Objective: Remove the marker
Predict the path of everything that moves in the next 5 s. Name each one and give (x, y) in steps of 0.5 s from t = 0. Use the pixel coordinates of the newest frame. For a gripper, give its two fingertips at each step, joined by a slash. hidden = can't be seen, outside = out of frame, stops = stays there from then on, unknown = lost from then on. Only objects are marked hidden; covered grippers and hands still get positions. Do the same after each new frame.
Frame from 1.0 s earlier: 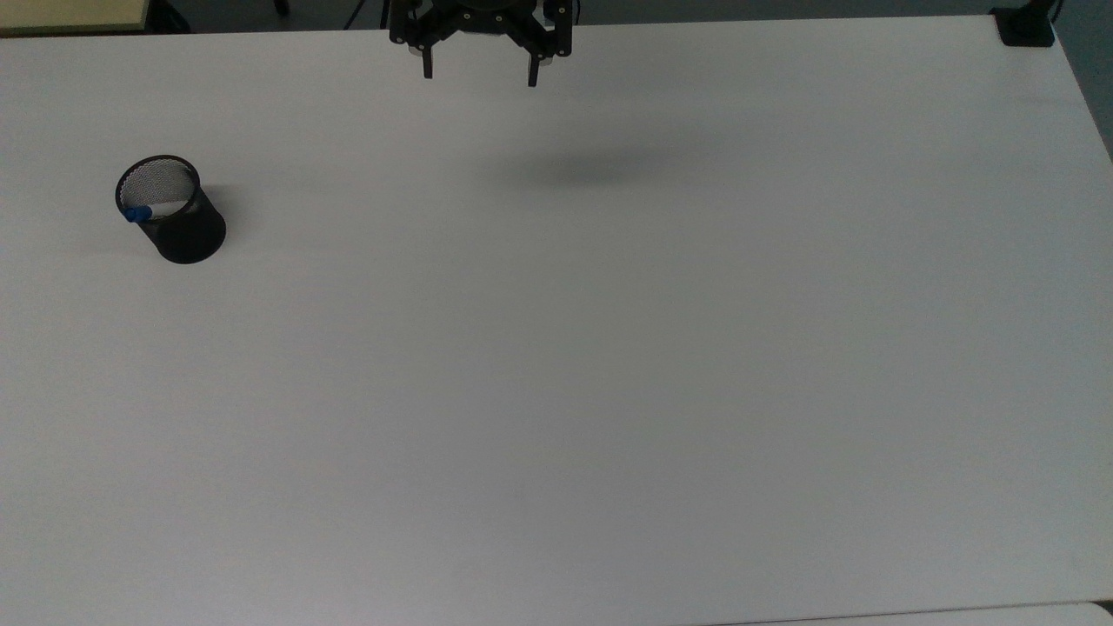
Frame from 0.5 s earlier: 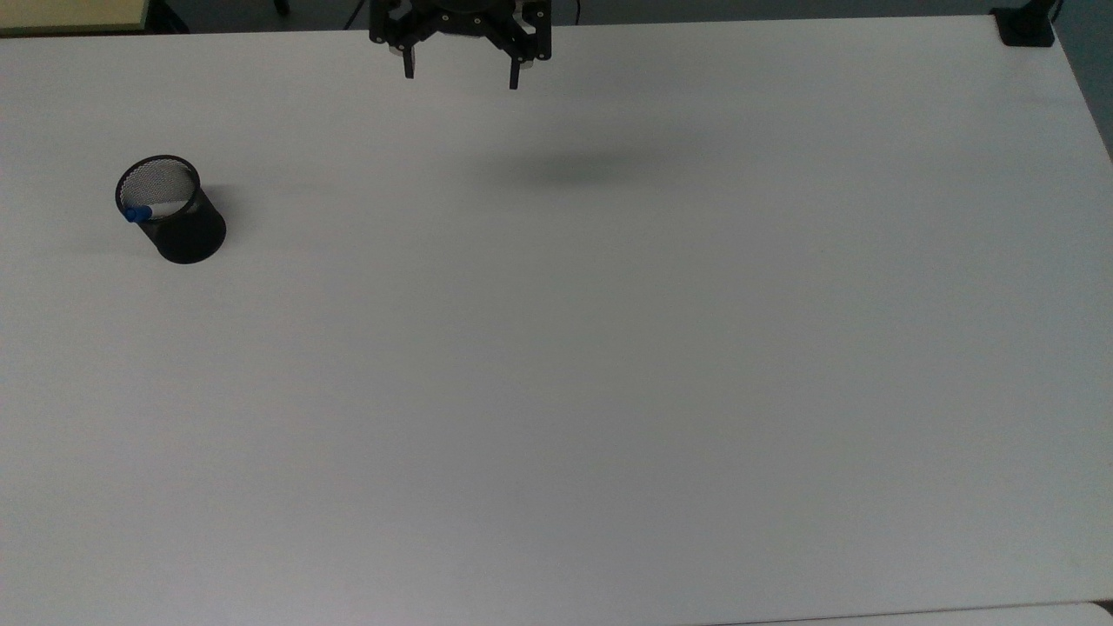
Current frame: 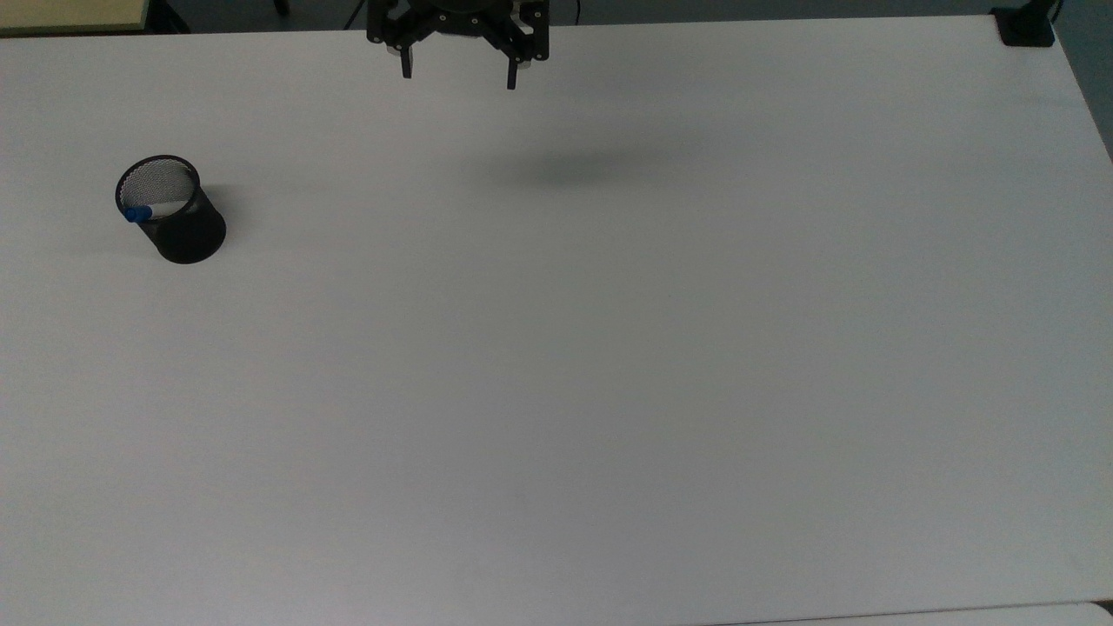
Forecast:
white marker with blue cap: (167, 210) (167, 210) (167, 210) (167, 210) (167, 210) (166, 210) (160, 205) (132, 183) (132, 158) hidden hidden
gripper: (412, 70)/(507, 80) (388, 73)/(482, 83) (300, 91)/(394, 99) (157, 148)/(250, 159) (100, 200)/(168, 208) (127, 226)/(156, 230) (122, 221)/(137, 223) (100, 201)/(116, 203) (82, 160)/(101, 162) (249, 210)/(264, 209) (312, 225)/(326, 224)

